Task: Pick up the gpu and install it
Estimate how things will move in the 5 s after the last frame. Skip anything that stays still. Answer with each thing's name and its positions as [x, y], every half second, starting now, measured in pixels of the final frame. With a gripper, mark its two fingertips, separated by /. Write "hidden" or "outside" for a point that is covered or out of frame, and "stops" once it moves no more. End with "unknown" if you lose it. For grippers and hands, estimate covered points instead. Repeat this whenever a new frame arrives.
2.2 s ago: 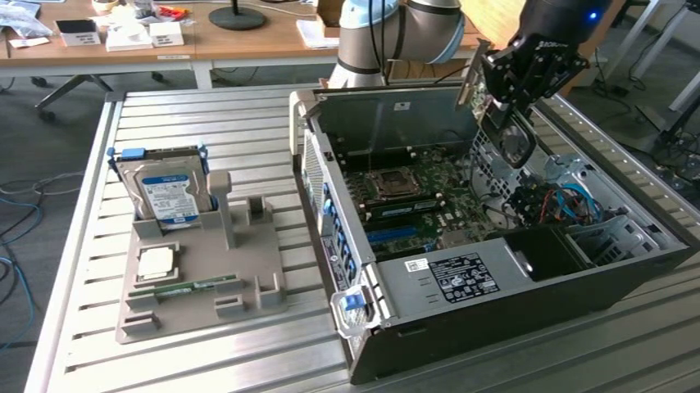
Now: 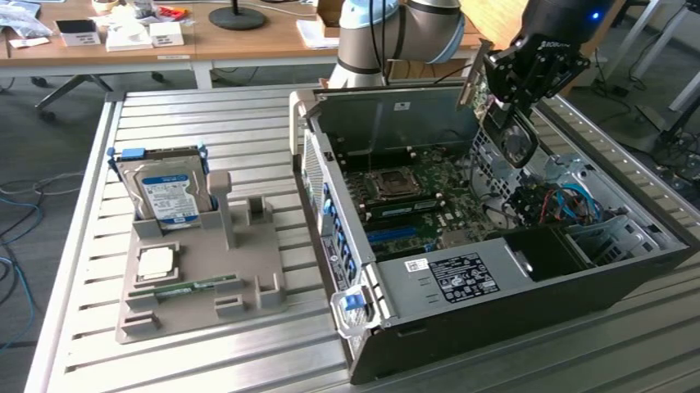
graphics card: [500, 116] [504, 115] [509, 115] [514, 115] [519, 114] stops
gripper: [516, 114]/[505, 115] [518, 113]/[506, 115] [524, 113]/[513, 114] [530, 112]/[519, 113] [535, 111]/[524, 112] stops

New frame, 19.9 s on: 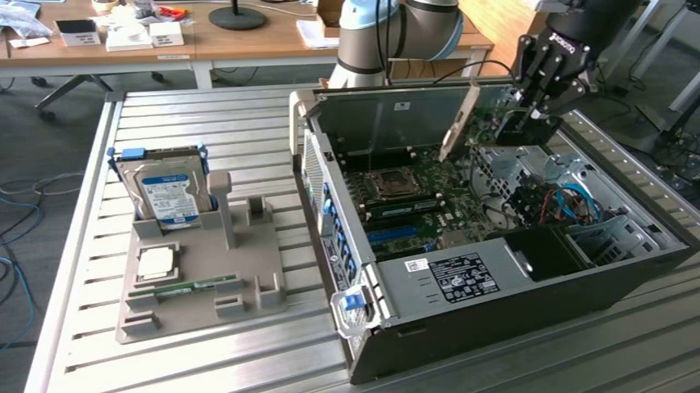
graphics card: [501, 123] [501, 125] [498, 127] [493, 130] [492, 131] [490, 132] [487, 135] [485, 136] stops
gripper: [522, 113]/[528, 121] [522, 114]/[529, 122] [519, 116]/[526, 125] [514, 119]/[520, 128] [512, 121]/[519, 129] [511, 122]/[518, 130] [506, 126]/[512, 134] stops

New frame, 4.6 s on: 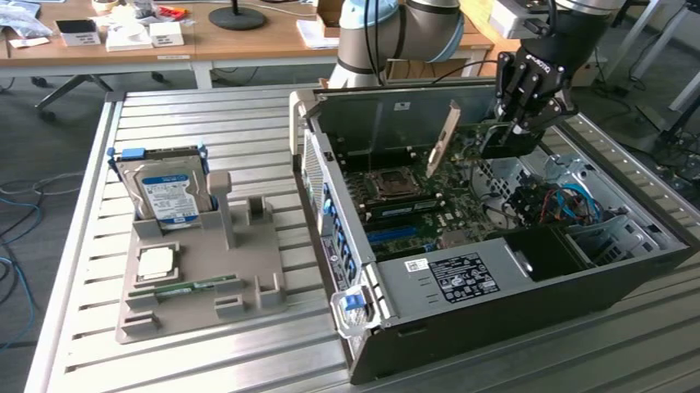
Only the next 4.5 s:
graphics card: [485, 136] [481, 138] [478, 139] [477, 140] [475, 140] [473, 140] stops
gripper: [505, 127]/[511, 135] [502, 128]/[509, 136] [498, 129]/[504, 138] [497, 130]/[503, 138] [495, 130]/[501, 138] stops

